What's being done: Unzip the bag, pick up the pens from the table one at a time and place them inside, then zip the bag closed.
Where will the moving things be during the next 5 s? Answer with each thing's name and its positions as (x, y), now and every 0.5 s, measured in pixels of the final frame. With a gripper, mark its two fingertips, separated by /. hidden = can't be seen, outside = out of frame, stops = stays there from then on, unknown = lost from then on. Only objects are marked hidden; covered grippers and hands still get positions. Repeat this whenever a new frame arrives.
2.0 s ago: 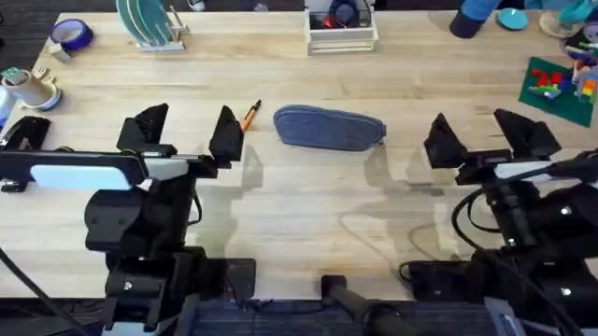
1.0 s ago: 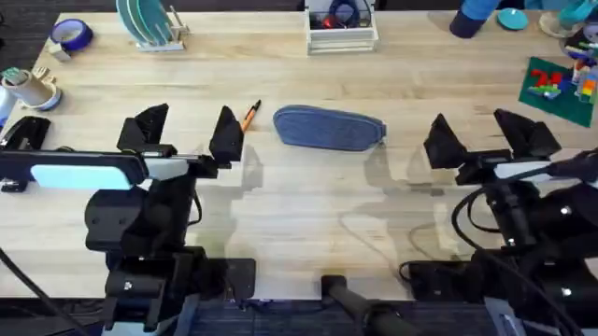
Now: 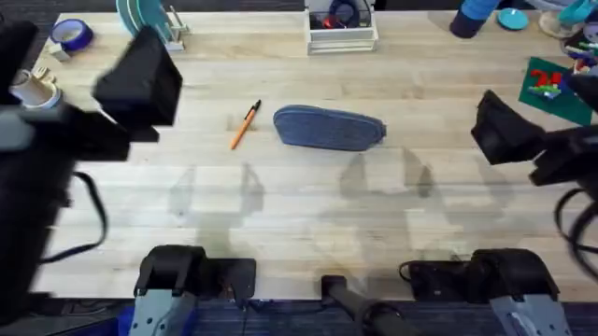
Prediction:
robot's left gripper: (32, 24)/(137, 25) outside outside outside/(148, 1) (99, 6)/(183, 50) (182, 22)/(226, 72) (203, 40)/(234, 86) (231, 64)/(237, 105) (259, 81)/(253, 115) (287, 95)/(281, 124) (293, 100)/(286, 127)
robot's right gripper: (493, 92)/(571, 78) (525, 69)/outside (520, 70)/outside (508, 73)/(586, 49) stops

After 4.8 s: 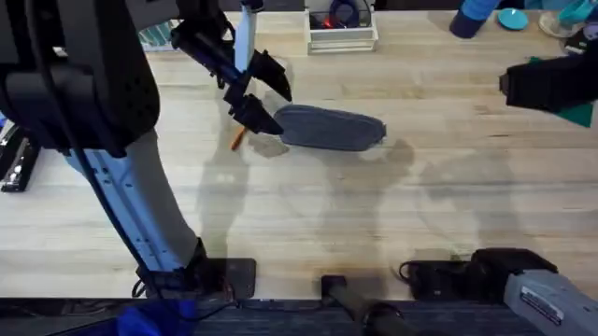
robot's left gripper: (292, 99)/(285, 127) (292, 102)/(286, 126) (290, 112)/(290, 112) stops
robot's right gripper: (508, 75)/(586, 50) (508, 75)/(586, 50) (506, 81)/(583, 56) (493, 121)/(549, 66) (459, 149)/(482, 84) (432, 148)/(435, 95) (413, 157)/(414, 112) (396, 156)/(400, 113) (383, 156)/(384, 118) (380, 160)/(378, 122) (379, 159)/(377, 122)

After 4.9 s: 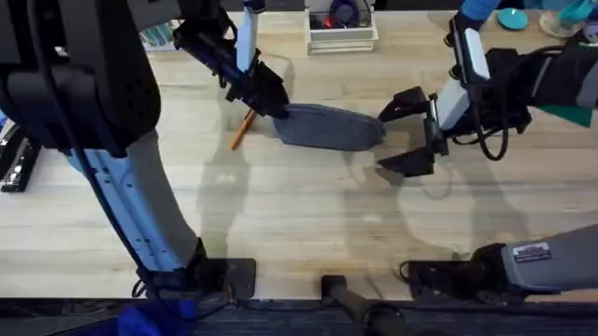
robot's right gripper: (379, 159)/(377, 122) (379, 159)/(378, 121) (379, 151)/(378, 115) (379, 144)/(378, 123) (378, 138)/(378, 138) (392, 138)/(392, 138) (391, 130)/(391, 130) (390, 126)/(390, 126) (389, 123)/(389, 123) (371, 123)/(371, 123) (364, 121)/(364, 121)

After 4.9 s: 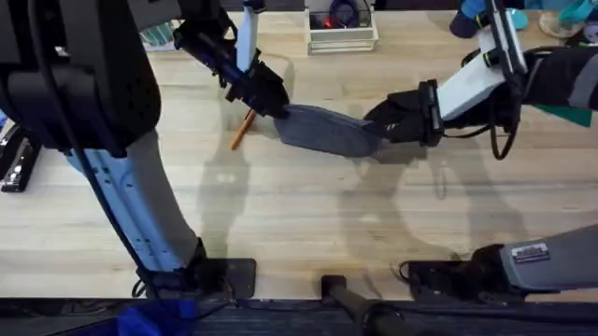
robot's left gripper: (290, 111)/(290, 111) (290, 111)/(290, 111) (290, 111)/(290, 111) (290, 111)/(290, 111) (290, 111)/(290, 111) (290, 111)/(290, 111) (290, 111)/(290, 111) (290, 111)/(290, 111) (290, 110)/(290, 110) (293, 97)/(287, 125) (293, 96)/(287, 125)
robot's right gripper: (365, 123)/(365, 123) (352, 115)/(352, 115) (339, 117)/(339, 117) (324, 115)/(324, 115) (314, 110)/(314, 110) (304, 108)/(304, 108) (300, 108)/(300, 108) (297, 105)/(297, 105) (295, 132)/(292, 84) stops

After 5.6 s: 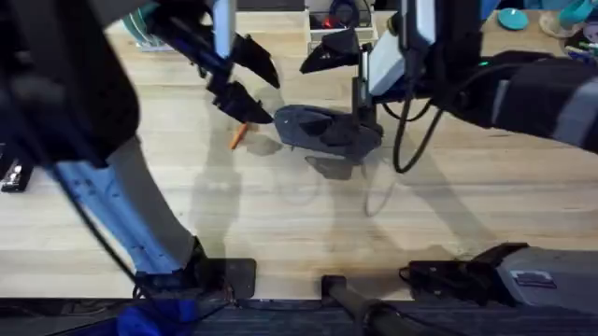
robot's left gripper: (280, 86)/(275, 115) (251, 65)/(250, 108) (224, 52)/(238, 111) (214, 50)/(235, 116) (213, 52)/(236, 114) (208, 63)/(236, 132) stops
robot's right gripper: (300, 122)/(303, 72) (327, 133)/(334, 78) (354, 144)/(367, 88) (372, 152)/(387, 97) (372, 151)/(387, 96) (372, 151)/(387, 96) (376, 137)/(384, 108) (380, 122)/(380, 122) (385, 120)/(385, 120) (381, 114)/(381, 114) (378, 115)/(378, 115)

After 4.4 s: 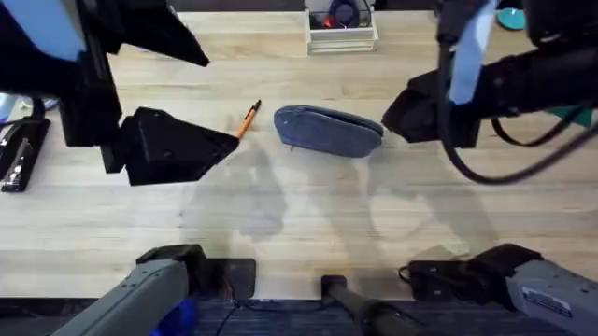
robot's right gripper: (384, 118)/(384, 118) (377, 113)/(377, 113) (375, 124)/(375, 124) (362, 126)/(362, 126) (366, 121)/(366, 120) (366, 125)/(366, 125) (361, 126)/(361, 126) (355, 137)/(355, 137) (350, 156)/(358, 121) (350, 156)/(358, 121) (355, 154)/(364, 118)

